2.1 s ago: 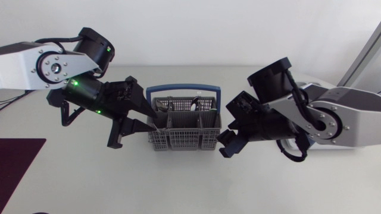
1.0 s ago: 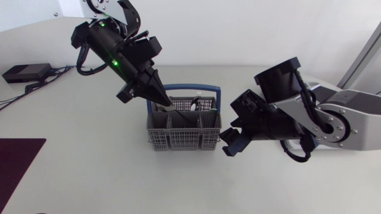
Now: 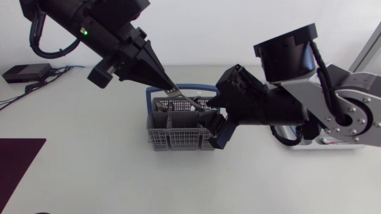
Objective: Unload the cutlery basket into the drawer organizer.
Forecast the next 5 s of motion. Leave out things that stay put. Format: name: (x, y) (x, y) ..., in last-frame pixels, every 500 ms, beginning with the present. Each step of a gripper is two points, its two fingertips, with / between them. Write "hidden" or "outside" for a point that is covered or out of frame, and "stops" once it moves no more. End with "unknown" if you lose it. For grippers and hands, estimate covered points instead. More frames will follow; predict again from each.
metal fork: (188, 100) (191, 102) (193, 105) (200, 115) (244, 110) (297, 95) (314, 97) (318, 98) (318, 99) (318, 101) (318, 103)
robot's left gripper: (169, 89)/(169, 89) (174, 92)/(174, 92) (177, 95)/(177, 95) (178, 93)/(175, 103) (181, 53)/(187, 78) (165, 55)/(178, 81) (154, 55)/(170, 82) (153, 56)/(169, 83) (152, 56)/(169, 84) (151, 56)/(167, 84) (140, 60)/(158, 89)
robot's right gripper: (195, 122)/(207, 105) (187, 117)/(194, 103) (187, 108)/(189, 105) (190, 119)/(190, 118) (242, 117)/(242, 117) (302, 107)/(302, 107) (317, 97)/(317, 97) (316, 90)/(316, 90) (310, 97)/(310, 97) (306, 99)/(312, 98) (308, 92)/(322, 89)

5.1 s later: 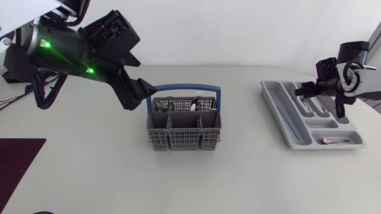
gray cutlery basket with blue handle: (184, 121) (184, 121) (184, 121) (183, 121) (177, 129) (172, 136) (170, 137) (173, 137) (182, 138) (190, 141) (190, 143)
small metal spoon: (193, 108) (193, 108) (193, 108) (192, 108) (191, 117) (188, 125) (187, 127) (190, 128) (199, 133) (207, 140) (208, 144)
robot's left gripper: (138, 64)/(155, 93) (127, 86)/(144, 112) (131, 108)/(139, 121) (149, 126)/(150, 127) (146, 124)/(146, 124) (140, 123)/(140, 123) (122, 134)/(122, 134) (132, 141)/(132, 141) (146, 132)/(146, 132) (166, 124)/(166, 124) (144, 108)/(144, 108)
robot's right gripper: (304, 91)/(319, 88) (265, 95)/(280, 89) (233, 91)/(236, 90) (217, 91)/(217, 91) (209, 104)/(209, 104) (212, 118)/(212, 118) (223, 121)/(223, 121) (211, 120)/(211, 120) (213, 130)/(213, 130) (219, 157)/(219, 157) (233, 132)/(233, 132)

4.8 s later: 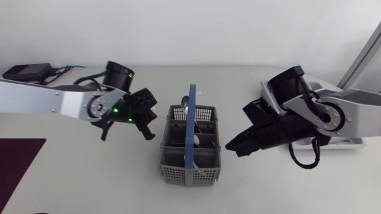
gray cutlery basket with blue handle: (190, 143) (190, 143) (189, 143) (185, 139) (181, 136) (186, 135) (192, 132) (187, 131) stops
small metal spoon: (208, 144) (208, 144) (205, 144) (194, 147) (183, 149) (180, 148) (183, 146) (177, 144) (173, 143) stops
robot's left gripper: (157, 117)/(157, 117) (145, 139)/(145, 139) (159, 182)/(159, 182) (164, 171)/(164, 171) (145, 148)/(145, 148) (150, 137)/(150, 137) (158, 130)/(158, 130) (149, 122)/(150, 122) (150, 121)/(150, 121) (133, 114)/(133, 114) (139, 124)/(141, 127)
robot's right gripper: (226, 149)/(226, 149) (229, 119)/(229, 119) (218, 103)/(218, 103) (209, 110)/(209, 110) (216, 123)/(216, 123) (226, 134)/(226, 134) (233, 137)/(233, 137) (224, 141)/(224, 141) (225, 139)/(225, 139) (234, 138)/(234, 138) (236, 138)/(238, 137)

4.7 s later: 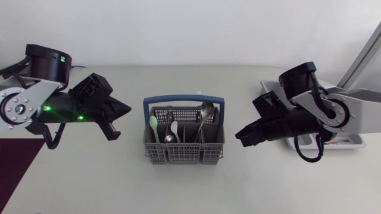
small metal spoon: (173, 143) (173, 143) (173, 143) (173, 143) (173, 143) (175, 144) (174, 133) (172, 122) (173, 121) (194, 148) (212, 163)
robot's left gripper: (130, 109)/(131, 110) (145, 122)/(149, 128) (159, 129)/(165, 135) (164, 133)/(170, 140) (170, 139)/(174, 144) (174, 141)/(175, 142) (171, 131)/(171, 131) (167, 112)/(167, 113) (163, 115)/(163, 115) (180, 150)/(180, 150) (203, 166)/(203, 166)
robot's right gripper: (236, 138)/(236, 138) (235, 137)/(240, 134) (235, 137)/(241, 133) (235, 138)/(242, 135) (237, 142)/(243, 138) (239, 143)/(246, 140) (241, 141)/(247, 137) (243, 141)/(250, 137) (248, 137)/(254, 132) (237, 151)/(242, 141) (219, 169)/(221, 155)

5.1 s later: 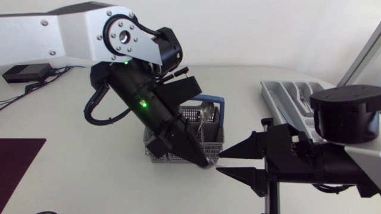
small metal spoon: (215, 165) (213, 167) (218, 164) (251, 143) (277, 137) (304, 132) (330, 126) (327, 135) (326, 141) stops
robot's left gripper: (204, 168)/(204, 168) (204, 168)/(204, 168) (200, 156)/(201, 162) (184, 100)/(192, 112) (168, 107)/(178, 122) (164, 112)/(174, 128) (164, 112)/(174, 128) (161, 115)/(171, 132) (151, 114)/(161, 133) (137, 120)/(148, 138) (129, 127)/(140, 144)
robot's right gripper: (216, 171)/(218, 157) (208, 170)/(209, 166) (209, 171)/(209, 171) (248, 147)/(248, 147) (294, 131)/(294, 131) (320, 123)/(320, 123) (327, 129)/(327, 129) (329, 135)/(330, 132) (340, 132)/(347, 120) (298, 110)/(310, 96) (228, 113)/(241, 100)

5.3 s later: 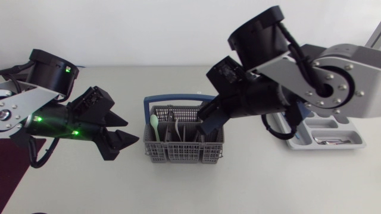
robot's right gripper: (199, 117)/(213, 105) (180, 123)/(195, 114) (169, 125)/(184, 118) (169, 123)/(186, 115) (163, 123)/(181, 113) (160, 131)/(183, 121) (159, 132)/(177, 127) (162, 128)/(171, 125) (164, 126)/(170, 125) (167, 124)/(169, 123) (167, 123)/(167, 123)

